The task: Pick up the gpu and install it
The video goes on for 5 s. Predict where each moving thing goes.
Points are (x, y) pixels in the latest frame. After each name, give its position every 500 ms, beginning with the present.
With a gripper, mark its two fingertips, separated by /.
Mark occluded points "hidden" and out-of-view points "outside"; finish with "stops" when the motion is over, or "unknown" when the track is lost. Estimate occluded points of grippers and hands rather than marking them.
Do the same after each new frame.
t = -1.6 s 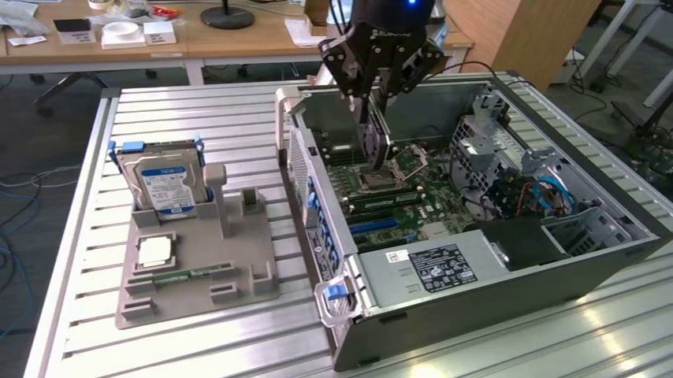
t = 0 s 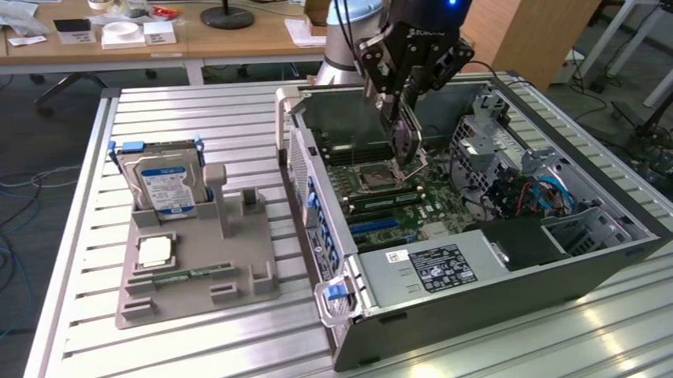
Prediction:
graphics card with fan: (397, 119) (403, 117) (409, 116) (418, 114) (424, 113) (429, 111) (432, 111) (436, 110) (439, 109) (444, 108) (451, 106)
gripper: (402, 114)/(389, 115) (409, 113)/(397, 114) (417, 112)/(405, 113) (426, 111)/(414, 111) (434, 109)/(422, 110) (436, 109)/(424, 110) (436, 109)/(424, 110) (441, 109)/(429, 109) (447, 108)/(435, 109) (453, 107)/(442, 108) (461, 107)/(449, 107)

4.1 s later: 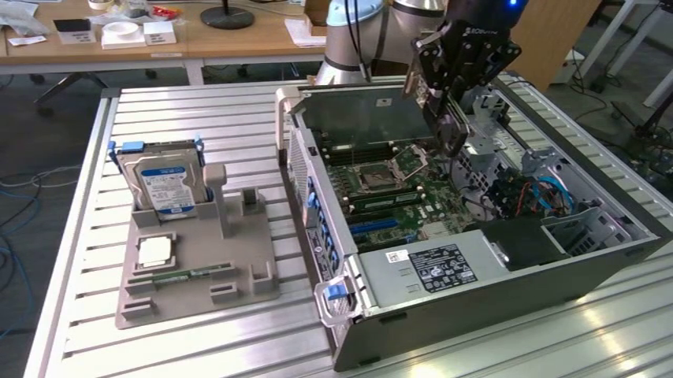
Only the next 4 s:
graphics card with fan: (440, 109) (445, 107) (452, 106) (462, 104) (471, 101) (484, 99) (490, 97) stops
gripper: (448, 108)/(436, 109) (454, 107)/(443, 108) (462, 106)/(451, 107) (470, 105)/(459, 106) (479, 105)/(468, 105) (487, 104)/(476, 104) (501, 102)/(491, 103) stops

